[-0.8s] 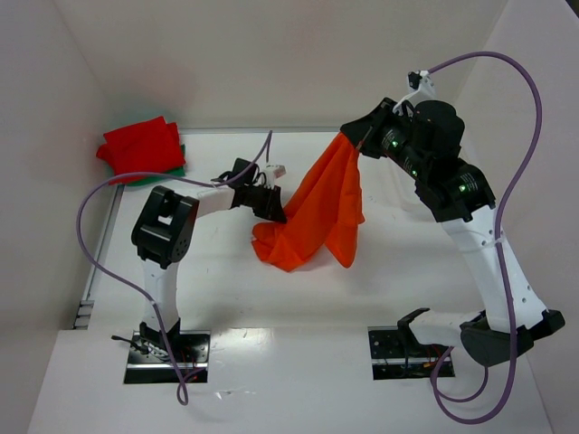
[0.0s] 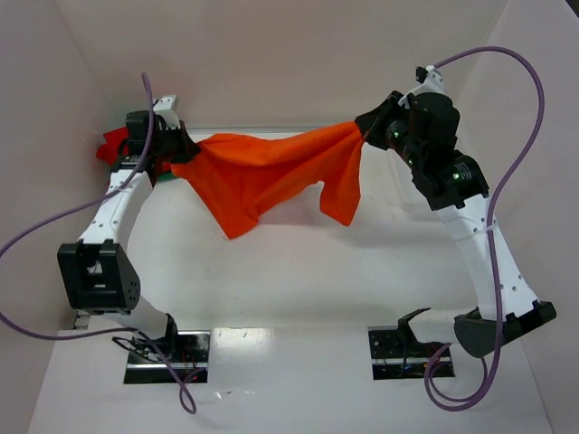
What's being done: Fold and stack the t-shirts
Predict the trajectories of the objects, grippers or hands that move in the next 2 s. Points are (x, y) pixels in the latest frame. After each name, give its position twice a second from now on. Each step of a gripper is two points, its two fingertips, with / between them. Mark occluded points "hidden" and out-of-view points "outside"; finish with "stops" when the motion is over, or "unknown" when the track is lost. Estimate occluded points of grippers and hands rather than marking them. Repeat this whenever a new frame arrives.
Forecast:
orange t-shirt: (274, 175) (265, 206) (255, 237) (266, 233) (268, 232)
left gripper: (197, 153)/(200, 149) (181, 158)/(184, 154) (174, 163)/(177, 159) (207, 175)/(210, 172) (216, 176)/(205, 146)
right gripper: (355, 119)/(357, 125) (358, 149)/(361, 154) (354, 178)/(357, 183) (341, 183)/(345, 187) (337, 184)/(362, 200)

